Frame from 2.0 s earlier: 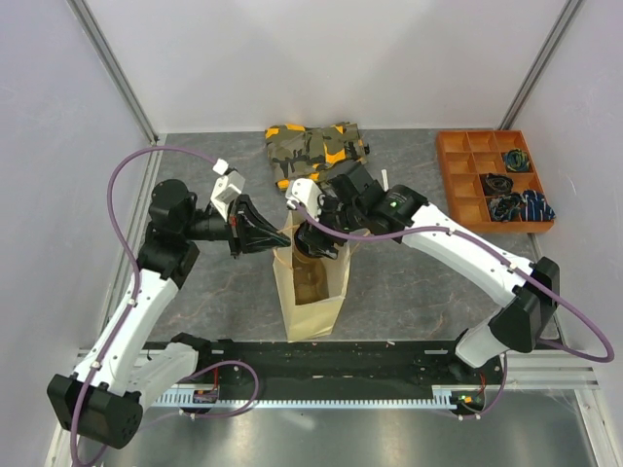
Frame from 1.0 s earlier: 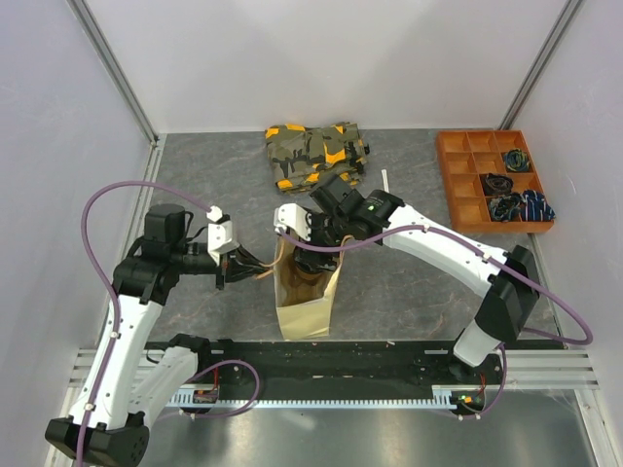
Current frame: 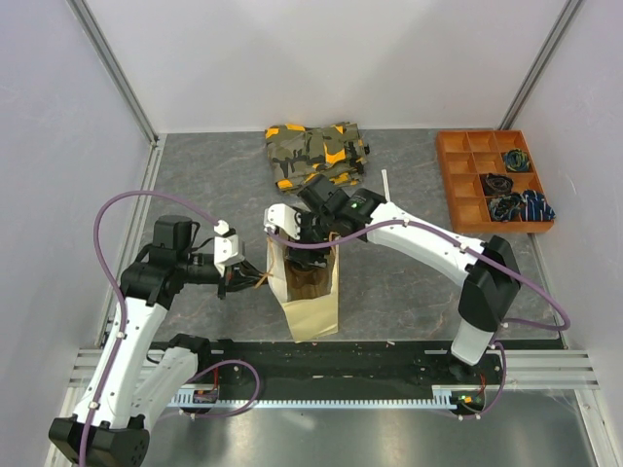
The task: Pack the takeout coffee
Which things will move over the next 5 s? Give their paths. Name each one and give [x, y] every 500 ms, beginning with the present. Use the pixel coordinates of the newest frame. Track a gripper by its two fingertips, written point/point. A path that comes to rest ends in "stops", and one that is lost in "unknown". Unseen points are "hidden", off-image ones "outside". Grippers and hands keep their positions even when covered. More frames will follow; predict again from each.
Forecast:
coffee cup with black lid: [306, 260] [307, 261] [308, 263] [307, 267] stops
robot's right gripper: [305, 265]/[306, 238] [306, 268]/[305, 241] [311, 270]/[307, 243] [314, 274]/[309, 247] [310, 277]/[305, 251] [309, 278]/[304, 252] [309, 279]/[303, 247] [306, 278]/[301, 245] [304, 279]/[300, 246] [304, 276]/[300, 242] [304, 272]/[300, 238]

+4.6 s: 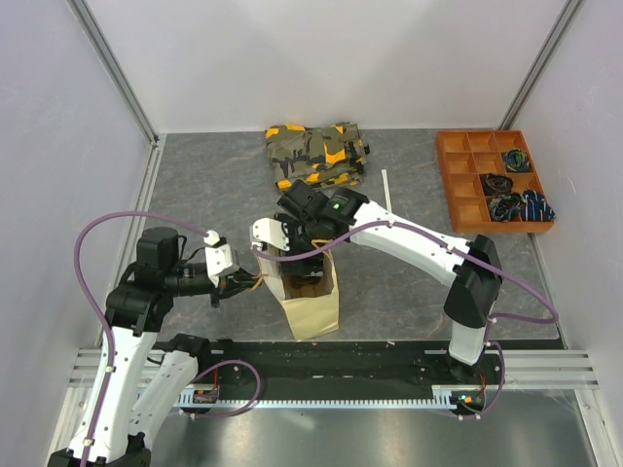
robot's left gripper: [262, 281]/[262, 281] [262, 279]/[262, 279] [262, 279]/[262, 279] [261, 269]/[262, 272] [261, 247]/[265, 268] [259, 224]/[269, 260] [245, 166]/[266, 193] [199, 136]/[235, 138] [188, 156]/[226, 159] [188, 164]/[226, 169] [188, 167]/[226, 173]
robot's right gripper: [304, 275]/[300, 241] [303, 271]/[299, 237] [300, 268]/[298, 232] [289, 248]/[292, 210] [285, 230]/[293, 190] [283, 209]/[299, 170] [318, 122]/[354, 98] [396, 157]/[419, 151] [389, 185]/[399, 182] [385, 195]/[395, 193] [386, 198]/[391, 197]

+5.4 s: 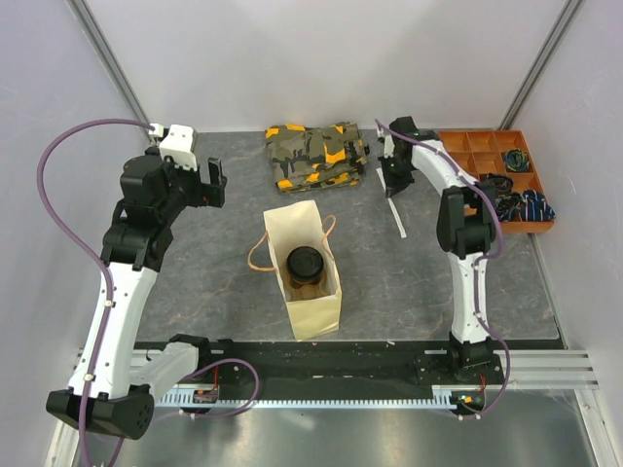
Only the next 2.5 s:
white wrapped straw: [391, 203] [399, 85] [300, 165] [293, 206] [291, 238] [286, 270]
robot's left gripper: [187, 171]/[224, 177] [195, 170]/[231, 176] [191, 175]/[228, 181] [190, 184]/[227, 191] [194, 187]/[230, 193] [214, 183]/[243, 185]
robot's right gripper: [389, 195]/[389, 195] [398, 83]/[398, 83] [300, 164]/[300, 164] [291, 206]/[291, 206] [287, 205]/[299, 189] [356, 107]/[393, 96]

